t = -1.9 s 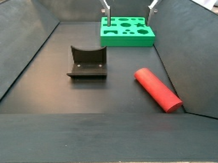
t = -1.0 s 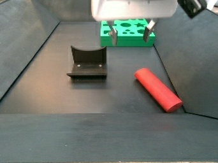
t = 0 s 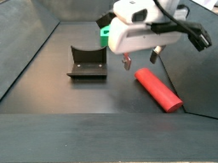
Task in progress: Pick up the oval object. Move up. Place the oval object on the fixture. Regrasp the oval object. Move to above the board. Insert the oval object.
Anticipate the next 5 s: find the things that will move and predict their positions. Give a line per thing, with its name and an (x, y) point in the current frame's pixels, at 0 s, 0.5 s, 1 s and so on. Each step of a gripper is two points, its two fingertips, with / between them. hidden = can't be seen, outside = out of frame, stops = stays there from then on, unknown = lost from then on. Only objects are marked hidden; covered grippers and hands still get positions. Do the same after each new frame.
red oval peg: (158, 90) (158, 90) (159, 90) (159, 90) (160, 88) (164, 80) (169, 68) (177, 51) (165, 42) (135, 43) (117, 44)
gripper: (128, 69)/(150, 63) (131, 80)/(151, 72) (137, 80)/(146, 76) (138, 79)/(146, 76) (137, 79)/(145, 76) (139, 69)/(148, 65) (140, 59)/(150, 56) (144, 42)/(154, 40) (138, 30)/(150, 29) (120, 33)/(132, 33) (108, 34)/(120, 35)

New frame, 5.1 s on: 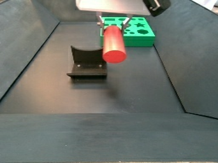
red oval peg: (114, 44) (98, 33) (87, 27) (88, 33) (90, 38) (91, 44) (90, 50) stops
gripper: (106, 34)/(117, 35) (92, 21)/(104, 22) (82, 13)/(94, 13) (83, 10)/(95, 10) (83, 10)/(96, 10) (85, 28)/(96, 28) (85, 36)/(96, 36) (81, 36)/(100, 36) (76, 23)/(101, 23) (74, 5)/(102, 4) (88, 5)/(115, 5)

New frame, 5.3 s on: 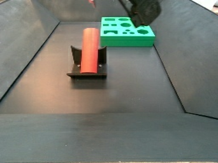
gripper: (96, 5)/(123, 5) (111, 17)/(135, 20) (113, 31)/(134, 36) (115, 32)/(131, 38) (117, 34)/(127, 38) (119, 36)/(123, 37) (116, 35)/(118, 37) (109, 36)/(108, 37) (102, 36)/(101, 37) (97, 36)/(95, 37) (93, 36)/(90, 37)

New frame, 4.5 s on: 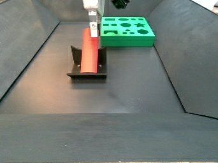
red oval peg: (90, 51) (90, 51) (88, 47) (82, 33) (77, 19) (76, 9) (82, 1) hidden hidden hidden hidden
gripper: (97, 36)/(95, 37) (93, 36)/(90, 37) (89, 36)/(87, 37) (82, 21)/(80, 20) (76, 3)/(73, 1) outside outside outside outside stops

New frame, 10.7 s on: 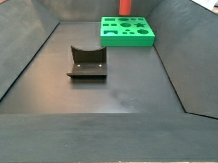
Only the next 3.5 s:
red oval peg: (125, 1) (125, 3) (126, 4) (125, 5) (124, 7) (125, 9) (127, 11) (128, 11)
gripper: outside outside outside outside outside outside outside/(130, 1) outside/(130, 1)

